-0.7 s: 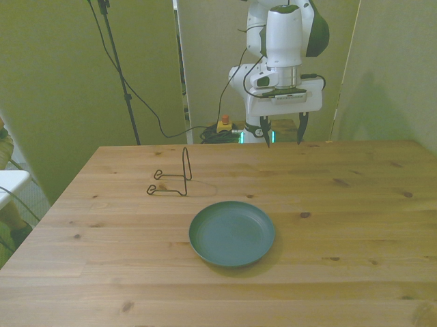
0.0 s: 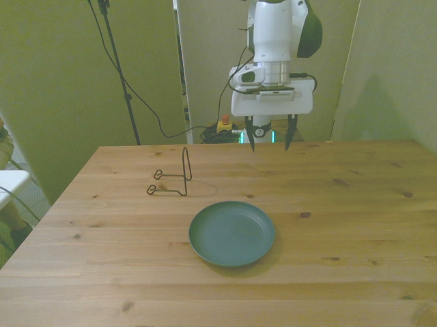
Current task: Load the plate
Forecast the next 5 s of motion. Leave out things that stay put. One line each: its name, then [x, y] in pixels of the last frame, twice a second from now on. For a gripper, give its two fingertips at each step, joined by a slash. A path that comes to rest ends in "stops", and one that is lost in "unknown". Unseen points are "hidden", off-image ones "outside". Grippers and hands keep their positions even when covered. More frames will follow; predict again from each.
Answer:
teal plate: [231, 234] [231, 234] [231, 234] [231, 234] [231, 234] [231, 234] [231, 234] [227, 234] [217, 234] [209, 233] [208, 210]
robot gripper: [253, 152]/[286, 151] [238, 174]/[273, 174] [222, 196]/[260, 197] [238, 213]/[275, 214] [246, 221]/[282, 223] [247, 226]/[282, 229] [242, 228]/[275, 233] [237, 229]/[265, 234] [240, 231]/[256, 234] [243, 232]/[249, 233] [243, 204]/[246, 204]

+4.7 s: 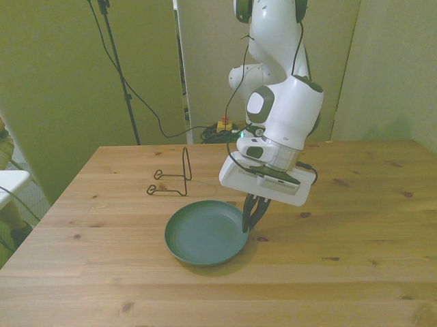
teal plate: [207, 233] [209, 195] [211, 157] [214, 119] [189, 116] [165, 114] [154, 117] [162, 130] [170, 142] [172, 147] [172, 153]
robot gripper: [244, 232]/[247, 233] [243, 184]/[246, 185] [243, 136]/[246, 138] [242, 89]/[246, 90] [213, 86]/[216, 88] [184, 84]/[187, 85] [169, 87]/[171, 88] [174, 99]/[176, 100] [179, 110]/[182, 111] [180, 117]/[183, 118] [180, 124]/[182, 125]

